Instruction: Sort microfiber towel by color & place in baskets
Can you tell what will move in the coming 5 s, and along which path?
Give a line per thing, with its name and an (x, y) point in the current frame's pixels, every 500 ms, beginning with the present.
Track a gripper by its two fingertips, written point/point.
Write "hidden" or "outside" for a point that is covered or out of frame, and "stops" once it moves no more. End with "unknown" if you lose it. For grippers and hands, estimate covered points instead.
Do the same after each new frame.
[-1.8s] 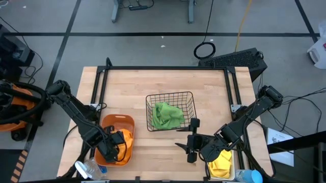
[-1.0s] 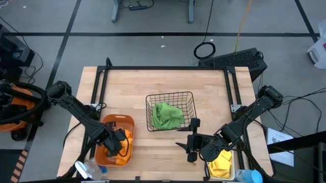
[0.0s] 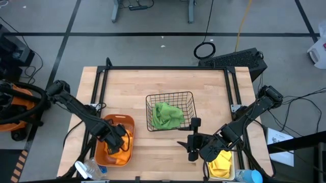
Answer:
robot's left gripper: (114, 135)/(116, 143) (114, 134)/(115, 138) (121, 138)/(121, 139) (123, 134)/(123, 134) (131, 128)/(131, 128) (150, 116)/(150, 116) (148, 109)/(148, 109) (138, 106)/(138, 106) (133, 108)/(133, 108) (130, 109)/(130, 109) (128, 109)/(128, 109)
robot's right gripper: (177, 141)/(178, 130) (178, 141)/(178, 130) (178, 141)/(179, 129) (179, 137)/(179, 126) (193, 121)/(193, 118) (204, 116)/(204, 116) (206, 111)/(206, 111) (207, 110)/(207, 110) (205, 116)/(205, 116) (203, 116)/(203, 116) (203, 115)/(203, 115)

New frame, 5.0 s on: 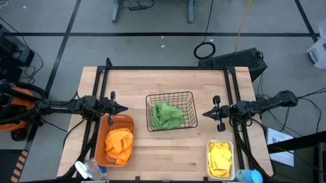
robot's right gripper: (203, 115)/(203, 115) (202, 114)/(202, 114) (202, 111)/(202, 111) (202, 106)/(202, 106) stops

